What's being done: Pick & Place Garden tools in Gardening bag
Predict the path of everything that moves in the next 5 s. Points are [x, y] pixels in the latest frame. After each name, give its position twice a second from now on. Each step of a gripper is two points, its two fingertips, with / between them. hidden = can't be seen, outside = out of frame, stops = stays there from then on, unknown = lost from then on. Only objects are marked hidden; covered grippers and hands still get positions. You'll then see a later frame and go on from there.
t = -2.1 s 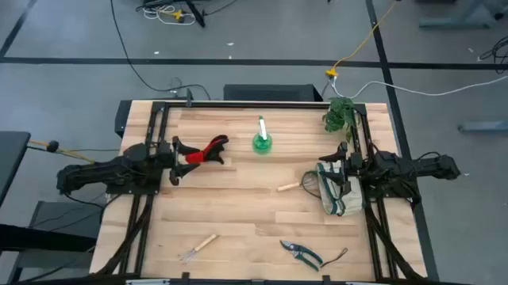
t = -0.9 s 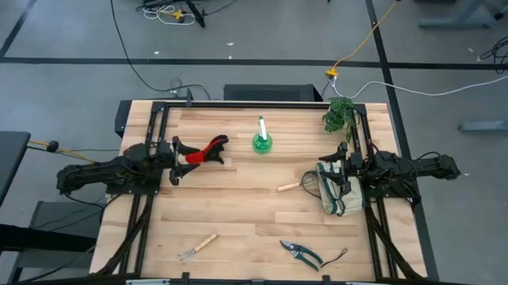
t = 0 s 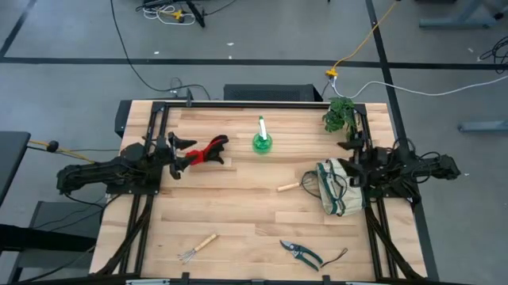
robot's right gripper: [339, 160]/[339, 145] [350, 189]/[342, 173] [338, 155]/[334, 142] [316, 159]/[320, 153] [326, 181]/[331, 178] [341, 180]/[346, 177] [344, 181]/[349, 178] [342, 183]/[348, 179] [342, 185]/[347, 182] stops

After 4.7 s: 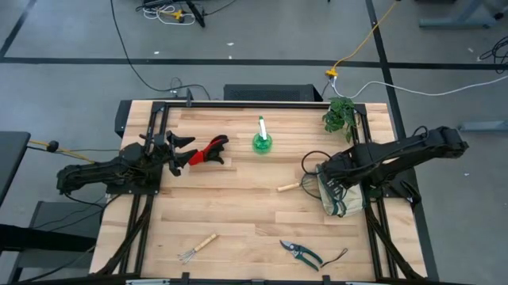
canvas gardening bag with green trim: [339, 188] [327, 182] [310, 177] [284, 176] [264, 179] [252, 190] [246, 194] [248, 189] [250, 183] [254, 177] [256, 172]
wooden-handled trowel: [297, 184] [288, 185] [280, 187] stops
robot's right gripper: [345, 184]/[345, 184] [340, 178]/[340, 178] [331, 158]/[331, 158] [309, 150]/[309, 150] [282, 151]/[282, 151] [263, 164]/[263, 164] [261, 167]/[261, 167] [258, 168]/[258, 168] [261, 157]/[261, 157] [269, 146]/[269, 146] [274, 138]/[274, 138]

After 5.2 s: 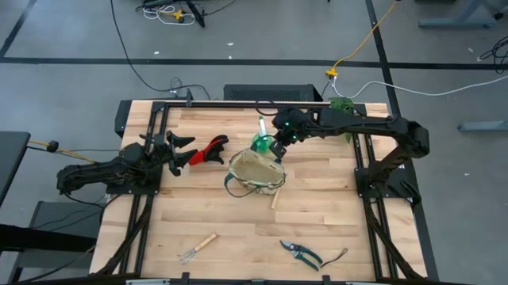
robot's right gripper: [275, 138]/[275, 138] [277, 137]/[277, 137] [277, 139]/[277, 138] [278, 139]/[280, 137] [274, 137]/[278, 133] [269, 133]/[275, 127] [279, 138]/[286, 131] [266, 133]/[273, 127] [262, 130]/[270, 124] stops

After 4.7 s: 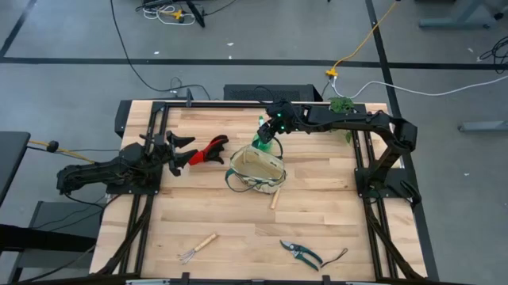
green spray bottle: [262, 139] [263, 138] [263, 138] [264, 138] [264, 137] [264, 134] [262, 129] [261, 133] [262, 150] [264, 162] [265, 169]
robot's right gripper: [260, 128]/[268, 123] [259, 129]/[266, 123] [258, 130]/[265, 125] [261, 130]/[264, 128] [262, 130]/[264, 129] [262, 119]/[264, 118] [262, 112]/[264, 111] [261, 122]/[262, 120] [260, 142]/[261, 140] [262, 152]/[264, 151] [260, 163]/[261, 162]

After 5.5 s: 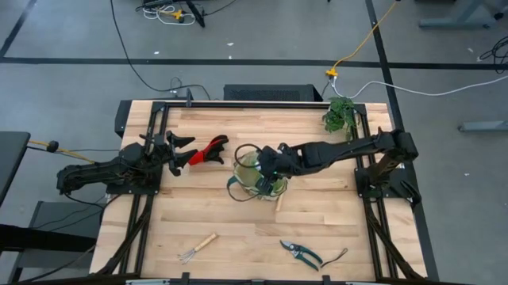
green spray bottle: [265, 177] [265, 178] [264, 183] [264, 185] stops
robot's right gripper: [260, 171]/[262, 169] [260, 172]/[261, 170] [260, 175]/[261, 174] [259, 181]/[260, 180] [259, 183]/[261, 180] [259, 187]/[261, 183] [261, 185]/[264, 180] [279, 185]/[282, 181] [295, 210]/[299, 205] [298, 245]/[301, 240] [306, 260]/[309, 256]

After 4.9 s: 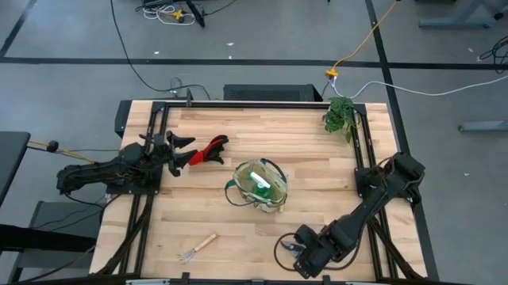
green-handled pruning shears: [302, 253] [302, 253] [302, 253] [302, 252] [301, 251] [300, 249] [290, 234] [281, 218] [273, 198] [273, 166] [271, 158]
robot's right gripper: [306, 259]/[309, 255] [310, 258]/[314, 254] [312, 258]/[316, 252] [311, 257]/[316, 251] [308, 256]/[314, 251] [313, 255]/[314, 254] [307, 252]/[308, 251] [292, 231]/[293, 230] [274, 196]/[275, 195] [274, 166]/[275, 165] [273, 161]/[274, 160]

